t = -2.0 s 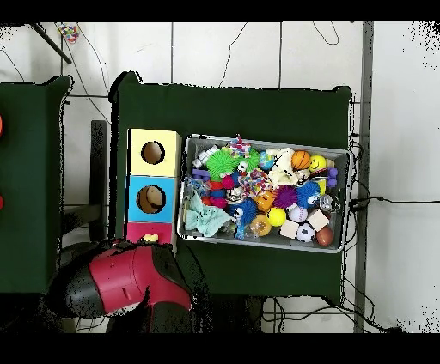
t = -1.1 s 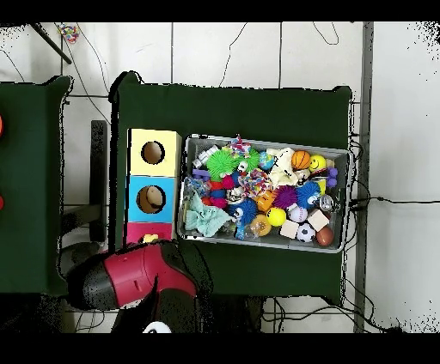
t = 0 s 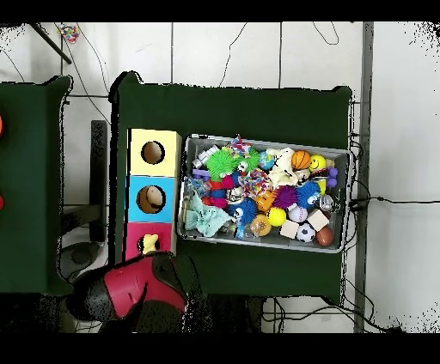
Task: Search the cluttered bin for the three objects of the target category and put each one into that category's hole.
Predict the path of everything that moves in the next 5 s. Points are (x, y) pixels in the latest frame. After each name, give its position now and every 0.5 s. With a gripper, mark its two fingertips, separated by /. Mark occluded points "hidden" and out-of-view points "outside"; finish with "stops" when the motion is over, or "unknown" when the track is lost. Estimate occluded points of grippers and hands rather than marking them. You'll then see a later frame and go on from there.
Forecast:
robot gripper: (148, 260)/(154, 261) (147, 259)/(153, 260) (148, 252)/(154, 253) (148, 247)/(154, 248) (148, 243)/(154, 244) (148, 242)/(154, 244) stops

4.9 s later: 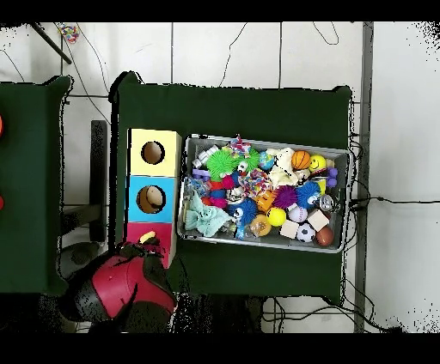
robot gripper: (149, 240)/(155, 242) (149, 240)/(155, 242) (152, 240)/(157, 242) (153, 247)/(158, 249) (154, 254)/(159, 256) (155, 254)/(160, 256) (155, 247)/(160, 249) (151, 239)/(156, 242) (147, 233)/(152, 237) (147, 231)/(152, 234) (149, 231)/(154, 233)

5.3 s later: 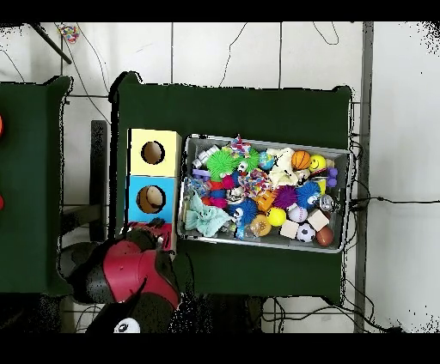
robot gripper: (151, 231)/(156, 234) (154, 234)/(159, 237) (156, 252)/(162, 255) (151, 275)/(157, 278) (157, 277)/(162, 280) (172, 271)/(178, 275) (175, 276)/(181, 280) (174, 279)/(180, 283) (169, 281)/(174, 284) (165, 279)/(170, 283) (158, 277)/(164, 280)

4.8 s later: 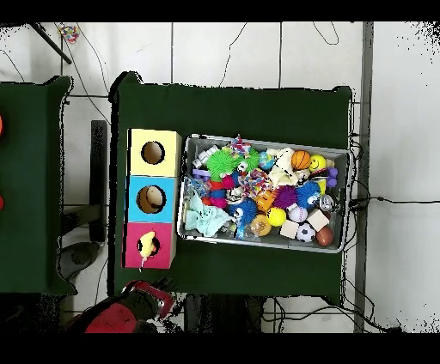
yellow plush toy: (147, 244) (147, 244) (147, 244) (147, 244) (147, 244) (148, 244) (147, 244) (146, 245) (145, 245) (151, 244) (156, 244)
robot gripper: (162, 278)/(168, 282) (154, 276)/(159, 279) (143, 273)/(149, 276) (133, 262)/(139, 265) (133, 251)/(139, 254) (137, 242)/(143, 244) (143, 238)/(149, 240) (139, 238)/(145, 239) (132, 243)/(137, 245) (136, 242)/(142, 243) (146, 238)/(151, 239)

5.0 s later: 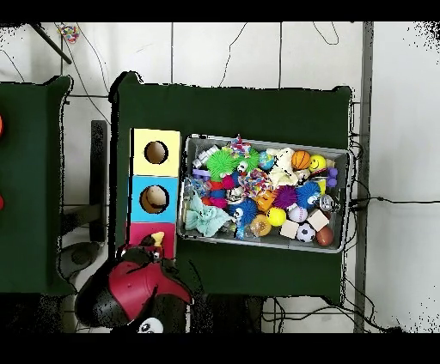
robot gripper: (146, 238)/(151, 239) (146, 238)/(151, 239) (141, 239)/(146, 240) (137, 264)/(144, 265) (124, 284)/(131, 285) (123, 276)/(129, 278) (131, 269)/(137, 270) (143, 266)/(149, 266) (146, 267)/(152, 268) (148, 279)/(154, 281) (147, 283)/(153, 285)

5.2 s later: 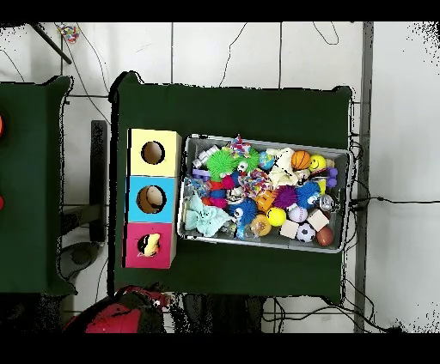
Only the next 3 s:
robot gripper: (146, 284)/(153, 286) (142, 261)/(148, 263) (137, 246)/(143, 249) (139, 239)/(145, 242) (145, 235)/(150, 237) stops

